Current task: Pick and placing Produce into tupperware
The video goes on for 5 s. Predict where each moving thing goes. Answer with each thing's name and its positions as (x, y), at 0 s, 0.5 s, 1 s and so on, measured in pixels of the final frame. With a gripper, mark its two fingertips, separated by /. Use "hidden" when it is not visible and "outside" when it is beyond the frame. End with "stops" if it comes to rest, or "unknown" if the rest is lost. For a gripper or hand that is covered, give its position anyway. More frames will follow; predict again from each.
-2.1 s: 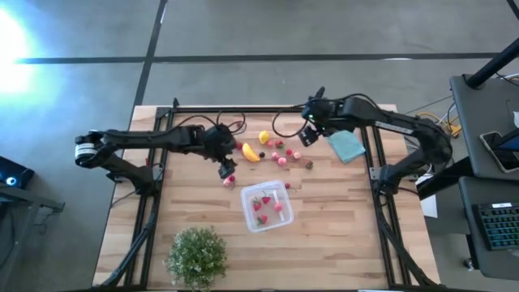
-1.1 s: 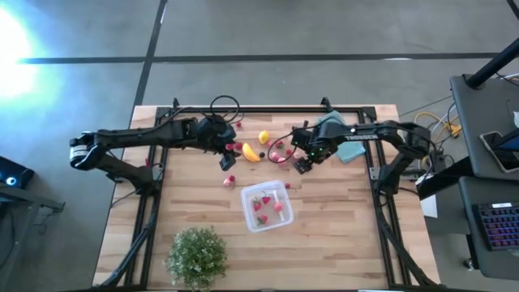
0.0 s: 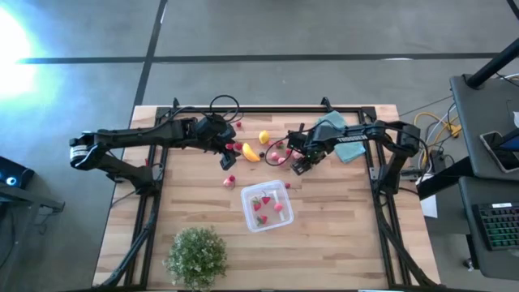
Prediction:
red strawberry with green leaves: (308, 165) hidden hidden (268, 199) (263, 206) (260, 210) stops
bright pink round fruit: (278, 207) (278, 207) (278, 207) (278, 207) (279, 212) (277, 217) stops
robot's left gripper: (235, 142)/(240, 152) (234, 142)/(239, 153) (230, 143)/(235, 155) (229, 142)/(234, 153) (231, 141)/(236, 152) (234, 146)/(238, 156) (228, 166)/(231, 177) (225, 177)/(225, 188) (230, 176)/(231, 188) (231, 178)/(231, 185) (234, 173)/(234, 178)
robot's right gripper: (305, 166)/(311, 162) (301, 168)/(307, 165) (280, 181)/(284, 176) (278, 199)/(281, 194) (274, 203)/(276, 197) (289, 184)/(293, 175) (305, 153)/(311, 144) (319, 129)/(327, 122) (321, 125)/(329, 118) stops

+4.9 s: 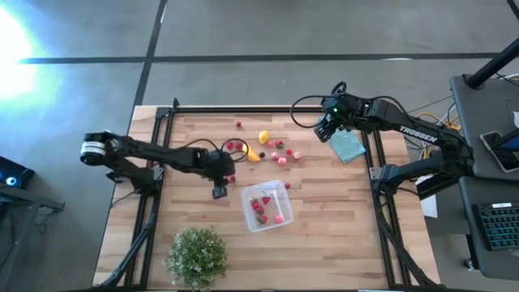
pink strawberry: (227, 178) (245, 189) (260, 198) (275, 207) (281, 210) stops
robot's left gripper: (231, 176)/(232, 181) (250, 188)/(249, 193) (268, 199)/(268, 204) (265, 194)/(268, 203) (261, 165)/(264, 173) (243, 145)/(244, 154) (237, 148)/(239, 156) (239, 146)/(242, 154) stops
robot's right gripper: (321, 123)/(330, 116) (319, 130)/(327, 124) (320, 139)/(328, 132) (329, 137)/(335, 129) (321, 164)/(324, 155) (299, 180)/(300, 170) (294, 188)/(294, 178) (290, 192)/(289, 182) (288, 193)/(287, 183) (286, 192)/(286, 184) (288, 187)/(288, 182)

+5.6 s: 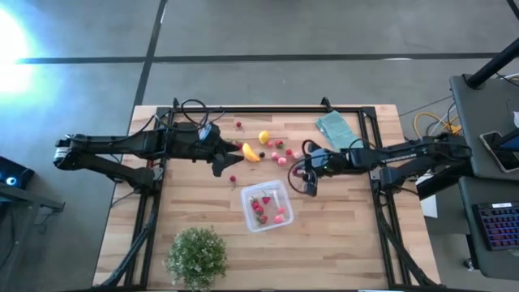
dark red cherry: (298, 173) (281, 190) (273, 204) (276, 208) stops
robot's left gripper: (239, 147)/(243, 155) (239, 147)/(243, 156) (239, 149)/(243, 157) (225, 158)/(231, 167) (228, 170)/(231, 181) (234, 173)/(236, 185) (234, 175)/(234, 187) (233, 171)/(233, 182) stops
robot's right gripper: (293, 175)/(294, 170) (280, 193)/(279, 189) (275, 207)/(274, 200) (279, 176)/(281, 166) (295, 140)/(301, 130) (321, 130)/(328, 121) stops

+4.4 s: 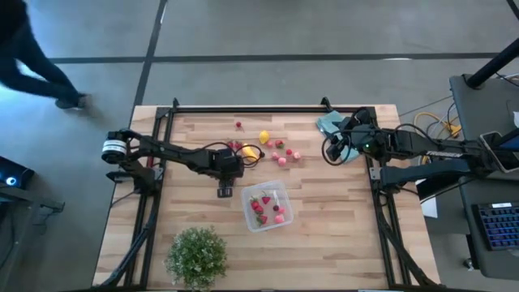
red cherry: hidden hidden hidden hidden (263, 200) (265, 203) (268, 207) stops
robot's left gripper: (234, 173)/(234, 179) (234, 174)/(234, 180) (235, 176)/(235, 179) (240, 164)/(240, 167) (261, 195)/(261, 197) (263, 196)/(265, 200) (263, 193)/(266, 200) (264, 183)/(267, 191) (244, 154)/(248, 165) (230, 143)/(235, 152) (229, 143)/(234, 152)
robot's right gripper: (324, 131)/(332, 123) (324, 131)/(332, 123) (324, 131)/(332, 123) (324, 131)/(332, 123) (325, 132)/(332, 124) (323, 143)/(329, 135) (323, 145)/(329, 136) (315, 163)/(320, 155) (302, 167)/(305, 159) (302, 169)/(306, 162) (303, 153)/(308, 147)

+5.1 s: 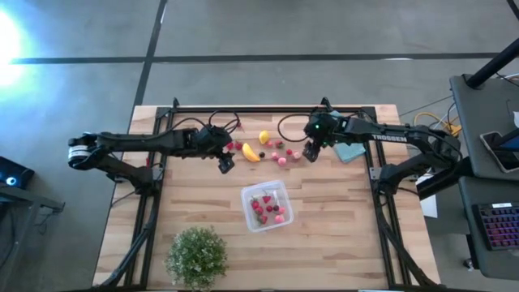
pale pink round fruit: (297, 155) (297, 155) (297, 155) (297, 155) (297, 155) (296, 156) (289, 163) (289, 165) (285, 168) (277, 172) (270, 176)
robot's left gripper: (229, 143)/(234, 153) (229, 143)/(234, 153) (229, 143)/(234, 153) (230, 143)/(236, 152) (230, 143)/(235, 152) (230, 143)/(235, 152) (229, 143)/(235, 152) (229, 144)/(234, 153) (229, 144)/(234, 153) (229, 144)/(235, 153) (236, 151)/(240, 161)
robot's right gripper: (304, 145)/(309, 138) (305, 141)/(307, 131) (303, 150)/(304, 141) (301, 154)/(302, 145) (297, 153)/(299, 145) (292, 156)/(296, 149) (297, 163)/(299, 155) (293, 166)/(295, 158) (289, 173)/(290, 164) (281, 168)/(282, 159) (284, 164)/(285, 155)

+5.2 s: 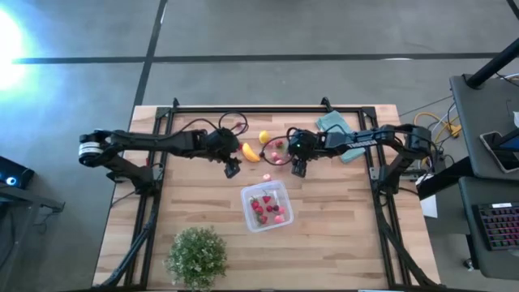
small red berry: (289, 152) (289, 152) (289, 152) (289, 152) (289, 152) (289, 152) (290, 154) (290, 164) (287, 178) (280, 188) (273, 198)
robot's left gripper: (237, 151)/(242, 160) (237, 150)/(242, 160) (236, 149)/(241, 158) (236, 149)/(241, 158) (236, 148)/(241, 158) (236, 149)/(241, 158) (235, 149)/(240, 159) (241, 146)/(246, 154) (240, 144)/(247, 151) (236, 146)/(243, 153) (231, 146)/(237, 155)
robot's right gripper: (291, 161)/(293, 153) (292, 159)/(294, 150) (288, 155)/(291, 147) (288, 156)/(291, 148) (287, 156)/(290, 150) (288, 155)/(289, 151) (288, 153)/(289, 148) (288, 168)/(289, 163) (287, 183)/(287, 177) (272, 191)/(272, 186) (276, 200)/(277, 192)

